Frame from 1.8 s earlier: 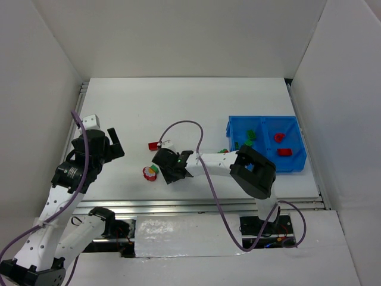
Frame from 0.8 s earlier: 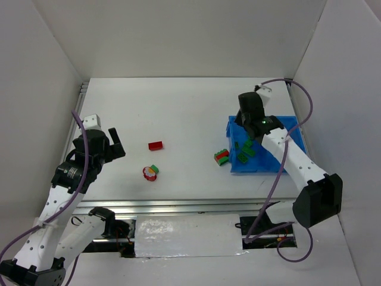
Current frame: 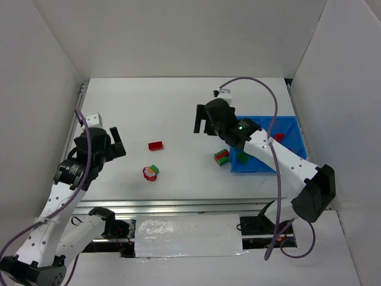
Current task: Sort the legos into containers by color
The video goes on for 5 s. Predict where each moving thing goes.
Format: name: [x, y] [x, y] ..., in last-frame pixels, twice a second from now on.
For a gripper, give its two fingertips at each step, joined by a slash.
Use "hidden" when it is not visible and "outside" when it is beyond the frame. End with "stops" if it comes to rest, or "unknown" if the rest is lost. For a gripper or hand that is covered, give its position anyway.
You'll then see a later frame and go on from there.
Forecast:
red rectangular brick: [155, 146] [155, 146] [155, 146] [155, 146] [160, 145] [178, 142] [197, 140] [201, 138] hidden hidden [274, 138]
robot's left gripper: [98, 151]/[120, 145] [135, 151]/[154, 146] [148, 144]/[166, 140] [145, 147]/[163, 142] [148, 146]/[161, 142] [174, 141]/[187, 135] [192, 141]/[203, 134] [195, 139]/[205, 132] [161, 120]/[179, 111] [128, 144]/[150, 137] [129, 159]/[149, 151]
robot's right gripper: [198, 125]/[218, 126] [207, 135]/[229, 138] [217, 146]/[239, 148] [215, 148]/[236, 150] [211, 150]/[232, 151] [192, 158]/[208, 158] [191, 143]/[205, 142] [195, 138]/[200, 138] [233, 130]/[238, 132] [282, 131]/[287, 138] [257, 120]/[273, 133]

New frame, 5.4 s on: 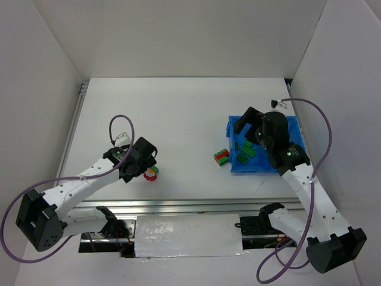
red round flower piece: [149, 174] [149, 174] [150, 174] [156, 171] [174, 161] [176, 157] [182, 153] [191, 152] [188, 167] [194, 173] [197, 176]
small green square brick: [154, 169] [154, 169] hidden hidden [180, 157] hidden hidden [198, 146] [193, 160] [193, 165] [193, 168]
robot's left gripper: [132, 174]/[149, 163] [138, 178]/[154, 166] [142, 179]/[157, 168] [148, 176]/[160, 167] [168, 163]/[180, 153] [172, 158]/[183, 148] [173, 153]/[191, 147] [182, 151]/[193, 163] [192, 165]/[193, 174] [192, 166]/[193, 176] [193, 169]/[194, 177]
robot's right gripper: [234, 124]/[252, 132] [219, 135]/[238, 140] [213, 138]/[232, 142] [195, 161]/[210, 160] [175, 163]/[188, 161] [175, 152]/[181, 152] [180, 150]/[186, 149] [192, 156]/[194, 152] [191, 168]/[191, 162] [192, 171]/[193, 161] [196, 169]/[197, 162]

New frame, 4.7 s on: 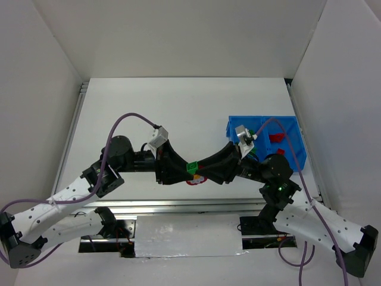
red round flower piece: [197, 176] [197, 176] [197, 177] [196, 178] [196, 178] [196, 178] [209, 159] [224, 136] [278, 144] stops
small green square brick: [192, 168] [193, 168] [193, 169] [193, 171] [193, 171] [193, 170] [184, 156] [175, 143] hidden hidden [242, 145]
red rectangular brick: [280, 155] [280, 155] [280, 155] [280, 155] [280, 155] [280, 155] hidden hidden [282, 156] [286, 160] [286, 161]
robot's left gripper: [193, 169]/[193, 177] [194, 170]/[195, 178] [193, 169]/[194, 176] [193, 170]/[194, 178] [195, 167]/[196, 176] [195, 167]/[196, 174] [183, 146]/[187, 151] [172, 142]/[179, 145] [190, 141]/[196, 144] [236, 123]/[242, 127] [232, 122]/[247, 132]
robot's right gripper: [196, 168]/[196, 162] [197, 168]/[198, 157] [197, 179]/[196, 167] [197, 178]/[196, 171] [196, 179]/[195, 171] [196, 179]/[195, 172] [197, 170]/[198, 166] [266, 121]/[270, 127] [287, 127]/[293, 141] [298, 109]/[306, 129] [289, 114]/[299, 133]

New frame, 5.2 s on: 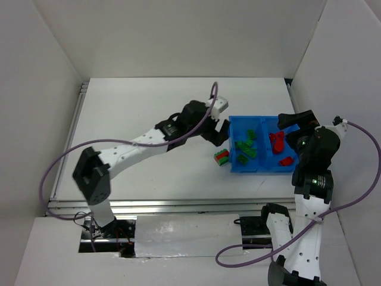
green rectangular brick: [221, 153] [221, 153] hidden hidden hidden [184, 151] [177, 151] [174, 149] [178, 152] [189, 161] [192, 165]
red rectangular brick: [222, 156] [222, 156] [222, 155] [216, 155] [202, 156] [187, 154] [179, 154] [176, 153] [182, 154] [194, 163] [197, 167]
green rectangular brick: [223, 160] [223, 160] hidden hidden [202, 161] [189, 160] [181, 159] [179, 157] [185, 158] [197, 168] [200, 173]
robot's left gripper: [213, 125]/[227, 138] [205, 147]/[215, 163] [215, 146]/[225, 161] [216, 152]/[222, 161] [195, 155]/[203, 164] [179, 150]/[189, 162] [174, 151]/[184, 163] [170, 150]/[181, 162] [173, 145]/[188, 164] [182, 156]/[192, 178] [192, 165]/[197, 179]
robot's right gripper: [281, 114]/[292, 131] [269, 119]/[281, 132] [266, 120]/[277, 132] [265, 120]/[277, 131] [262, 121]/[273, 131] [198, 141]/[208, 145] [178, 152]/[185, 153] [178, 152]/[181, 152] [184, 155]/[185, 151] [197, 164]/[197, 157] [199, 170]/[197, 162]

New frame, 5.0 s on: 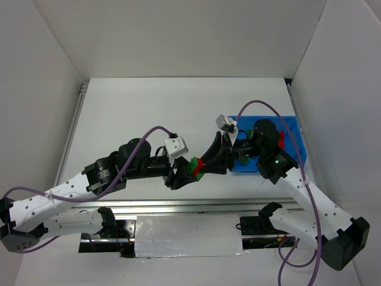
green rectangular brick: [192, 165] [191, 166] [187, 162] [186, 159] [180, 155] [180, 156] [182, 159] [190, 166] [192, 168] [190, 169] [177, 168]
red rectangular brick: [197, 167] [196, 169] [192, 165] [192, 161] [186, 157] [186, 158] [188, 161] [195, 170] [197, 171] [197, 171] [208, 164]
green rectangular brick: [200, 173] [199, 172] [197, 168] [200, 163] [209, 150] [239, 127] [249, 147] hidden hidden hidden hidden
robot's left gripper: [191, 165]/[197, 179] [191, 166]/[195, 175] [188, 161]/[191, 171] [188, 158]/[192, 167] [179, 153]/[184, 162] [180, 156]/[186, 164] [181, 158]/[186, 166] [191, 166]/[193, 176] [193, 167]/[195, 177] [192, 169]/[194, 178] [181, 167]/[183, 178]
robot's right gripper: [199, 169]/[197, 162] [201, 175]/[196, 160] [201, 177]/[195, 158] [192, 172]/[190, 164] [203, 156]/[203, 150] [238, 126]/[244, 130] [232, 122]/[248, 131] [207, 173]/[204, 151] [199, 179]/[194, 163] [194, 174]/[192, 164] [207, 165]/[206, 158]

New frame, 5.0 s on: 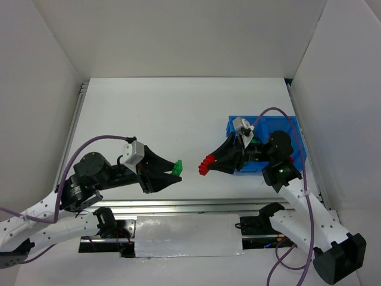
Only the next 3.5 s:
green rectangular brick: [177, 169] [181, 163] [191, 159] [234, 131] [248, 126] [238, 133] stops
red rectangular brick: [206, 165] [270, 137] [283, 135] [284, 138] stops
robot's left gripper: [181, 167]/[183, 178] [181, 163]/[186, 170] [188, 162]/[193, 169] [237, 127]/[243, 132] [240, 122]/[254, 130] [163, 97]/[186, 97] [76, 142]/[101, 133] [57, 164]/[81, 154]
robot's right gripper: [207, 165]/[206, 158] [282, 119]/[287, 126] [287, 125]/[297, 143] [294, 114]/[306, 133] [287, 119]/[301, 136] [247, 125]/[268, 130] [294, 152]/[314, 155] [301, 175]/[321, 176]

